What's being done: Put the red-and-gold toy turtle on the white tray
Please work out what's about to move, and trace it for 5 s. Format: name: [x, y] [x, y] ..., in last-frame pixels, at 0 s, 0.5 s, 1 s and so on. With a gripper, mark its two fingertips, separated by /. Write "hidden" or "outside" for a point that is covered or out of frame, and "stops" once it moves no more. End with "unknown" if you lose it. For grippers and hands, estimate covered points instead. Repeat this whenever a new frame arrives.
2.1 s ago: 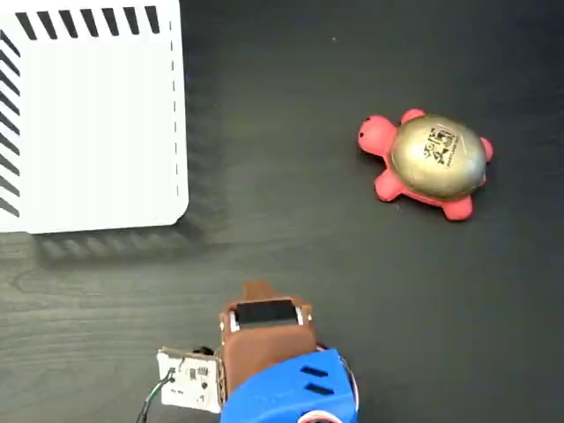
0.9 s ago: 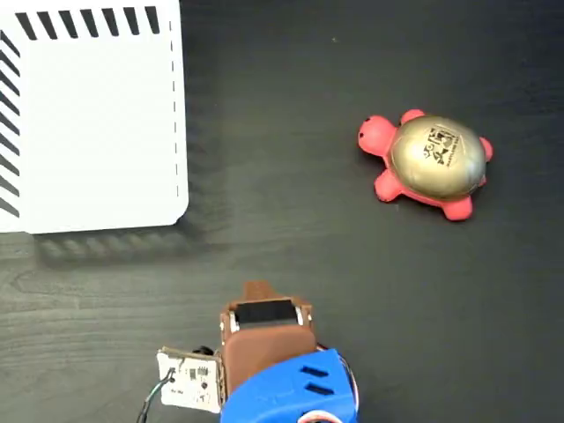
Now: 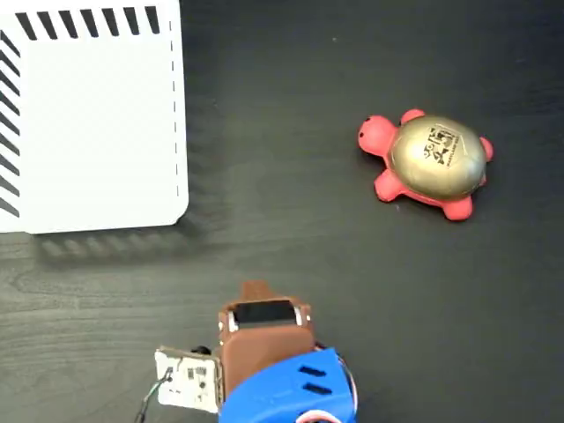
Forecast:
red-and-gold toy turtle: [428, 162] [428, 162] [428, 162] [428, 162] [428, 162] [428, 162] [428, 162] [428, 163] [427, 168] [432, 151] [424, 118]
brown robot gripper: [256, 289]/[255, 282] [276, 249]/[275, 240] [357, 183]/[360, 172] [410, 177]/[423, 134] [431, 184]/[453, 112] [434, 191]/[457, 105] [433, 195]/[458, 105] [432, 199]/[456, 111] [431, 201]/[452, 127] [438, 182]/[458, 114] [432, 151]/[448, 81]

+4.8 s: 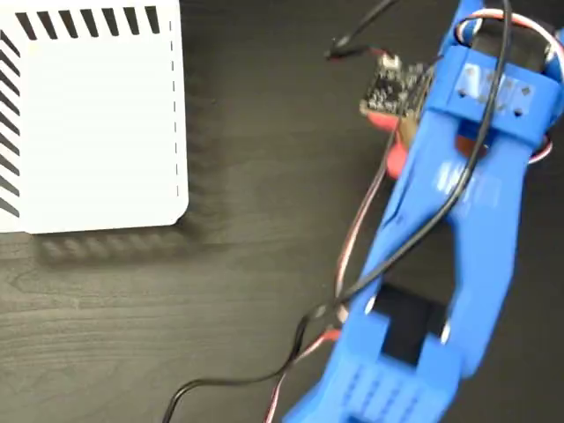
red-and-gold toy turtle: [438, 134] [390, 92] [144, 37] [112, 52] [81, 66] [69, 78] [70, 86] [96, 90] [100, 93] stops
brown robot gripper: [443, 167]/[464, 98] [400, 126]/[411, 55] [166, 67]/[144, 2] [136, 81]/[110, 16] [106, 94]/[76, 31] [95, 104]/[61, 41] [95, 112]/[60, 48] [94, 113]/[48, 26] [90, 104]/[44, 19] [95, 92]/[56, 27] [193, 167]/[180, 142]

